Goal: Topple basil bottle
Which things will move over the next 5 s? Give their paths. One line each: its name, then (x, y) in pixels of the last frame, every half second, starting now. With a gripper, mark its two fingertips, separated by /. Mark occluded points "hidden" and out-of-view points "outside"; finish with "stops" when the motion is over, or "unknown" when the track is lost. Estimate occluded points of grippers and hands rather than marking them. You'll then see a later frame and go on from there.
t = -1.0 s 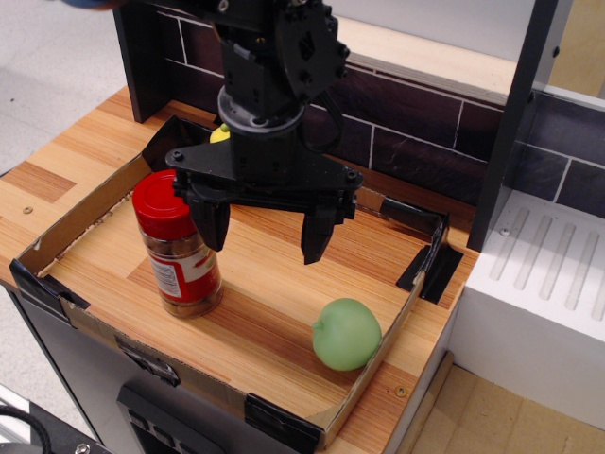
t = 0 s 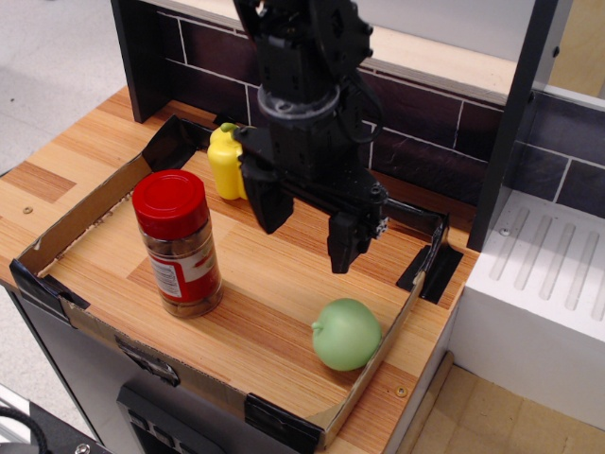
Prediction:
basil bottle with red cap: (179, 244) (179, 244) (179, 244) (179, 244) (177, 244) (175, 246) (174, 249) (176, 261) (148, 240) (164, 243) (180, 253)
black robot gripper: (270, 232)/(339, 272) (253, 196)/(298, 252) (216, 174)/(248, 236) (188, 166)/(215, 223) (179, 165)/(204, 221) (160, 175)/(186, 233) (148, 188)/(177, 248) (149, 201)/(177, 261) (126, 184)/(159, 237) (156, 183)/(193, 241) (209, 197)/(237, 253)

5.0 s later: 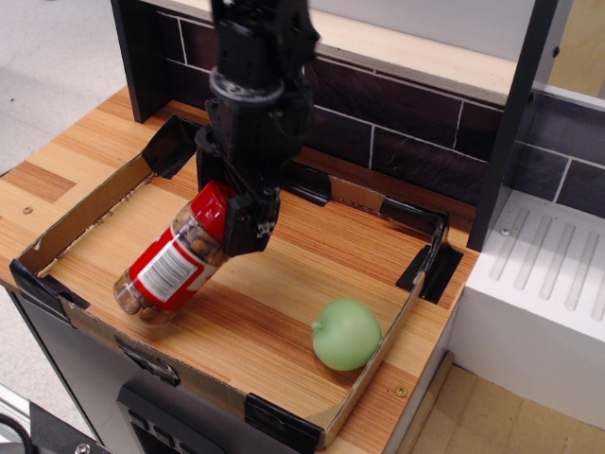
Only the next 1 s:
basil bottle with red cap: (180, 253) (232, 245) (273, 247)
black robot gripper: (209, 197)/(237, 253) (263, 192)/(295, 249) (304, 201)/(340, 255)

